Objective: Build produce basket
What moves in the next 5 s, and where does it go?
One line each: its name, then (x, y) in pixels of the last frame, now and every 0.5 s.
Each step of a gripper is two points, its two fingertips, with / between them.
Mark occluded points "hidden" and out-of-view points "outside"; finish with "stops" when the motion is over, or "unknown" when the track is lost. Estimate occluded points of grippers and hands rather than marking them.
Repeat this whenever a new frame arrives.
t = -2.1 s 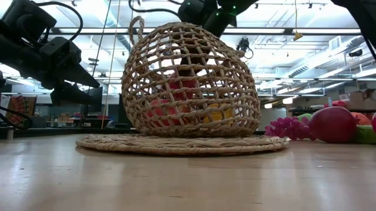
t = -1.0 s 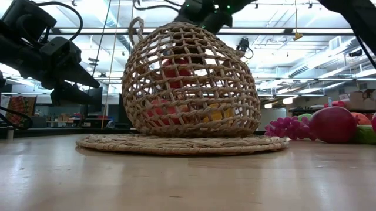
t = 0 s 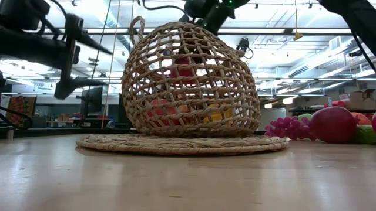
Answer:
red apple: (184, 70) (184, 57) (183, 44) (187, 30) (191, 28) (193, 53) (193, 90) (201, 106) (209, 114) stops
yellow fruit: (217, 115) (217, 115) (217, 115) (217, 115) (217, 115) (220, 115) (225, 116) (230, 116) (234, 115) stops
robot's left gripper: (108, 84)/(115, 55) (116, 11)/outside outside (167, 9)/outside (177, 35)/(191, 17) (168, 42)/(184, 26) (172, 20)/(186, 1) (147, 13)/outside (139, 11)/outside (126, 2)/outside (123, 1)/outside
robot's right gripper: (176, 62)/(186, 70) (170, 50)/(179, 59) (171, 37)/(177, 49) (187, 14)/(191, 31) (189, 19)/(191, 36) (191, 9)/(189, 29) (205, 4)/(202, 27) outside/(243, 9) (283, 27)/(278, 49) (320, 95)/(316, 101) (334, 120)/(325, 122)

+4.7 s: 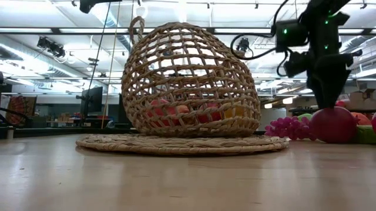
dark red mango: (333, 125) (335, 125) (334, 123) hidden hidden hidden hidden (177, 7) (173, 28) (173, 39) (173, 50)
robot's right gripper: (330, 108)/(323, 111) (340, 127)/(329, 128) (334, 122)/(326, 125) (273, 22)/(278, 51) outside outside outside (177, 10)/(173, 3) (174, 32)/(168, 27) (173, 73)/(170, 74) (167, 47)/(169, 52)

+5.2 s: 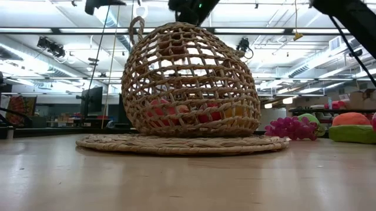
dark red mango: (172, 47) (173, 35) (181, 44) (183, 45) (186, 71) (189, 97) (190, 113) stops
robot's left gripper: (127, 4)/outside (155, 30)/(167, 9) (162, 50)/(177, 31) (159, 50)/(174, 32) (154, 32)/(167, 12) outside outside outside outside outside outside
robot's right gripper: (169, 45)/(172, 49) (169, 30)/(174, 38) (176, 30)/(180, 44) (183, 10)/(185, 29) (207, 2)/(208, 22) outside/(248, 15) (339, 37)/(329, 67) outside outside outside outside/(233, 8)

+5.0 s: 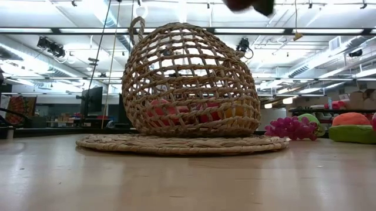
dark purple fruit: (239, 1) hidden hidden hidden hidden (182, 0) (185, 18) (182, 26) (180, 24) (183, 23) (182, 36)
robot's left gripper: outside outside outside outside (152, 2)/outside outside outside (156, 13)/outside (165, 24)/(179, 5) (160, 31)/(174, 12) (168, 28)/(181, 9)
robot's right gripper: outside/(233, 8) outside outside outside outside outside (183, 12)/(192, 28) (172, 5)/(178, 30) (172, 21)/(176, 22) (174, 18)/(176, 19) (177, 18)/(180, 24)

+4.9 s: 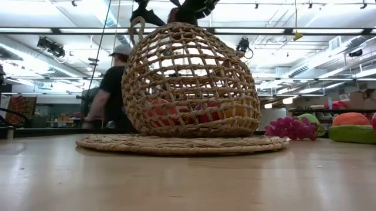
dark purple fruit: (182, 22) (183, 90) (180, 107) stops
round red fruit: (375, 124) (375, 124) (375, 124) (375, 124) (375, 124) (375, 124) (375, 124) (373, 122) (363, 115) hidden hidden
robot's left gripper: (167, 28)/(180, 8) (170, 34)/(184, 14) (164, 21)/(176, 0) (168, 11)/outside stops
robot's right gripper: (176, 17)/(179, 22) (182, 21)/(187, 25) outside/(242, 12) (338, 38)/(328, 60) outside outside outside outside outside/(355, 106) (252, 7)/(249, 34) outside

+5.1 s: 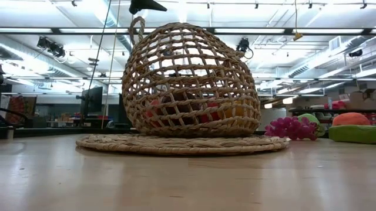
round red fruit: hidden hidden hidden hidden hidden hidden (202, 1) (194, 11) (184, 29) (176, 53) (172, 75)
robot's left gripper: (167, 10)/outside (167, 10)/outside (167, 10)/outside (167, 10)/outside (167, 10)/outside (167, 10)/outside (168, 8)/outside (166, 1)/outside outside outside outside
robot's right gripper: outside outside outside outside outside outside/(206, 1) outside/(202, 2) outside/(194, 25) (180, 22)/(193, 45) (171, 48)/(183, 63) (172, 61)/(180, 73)

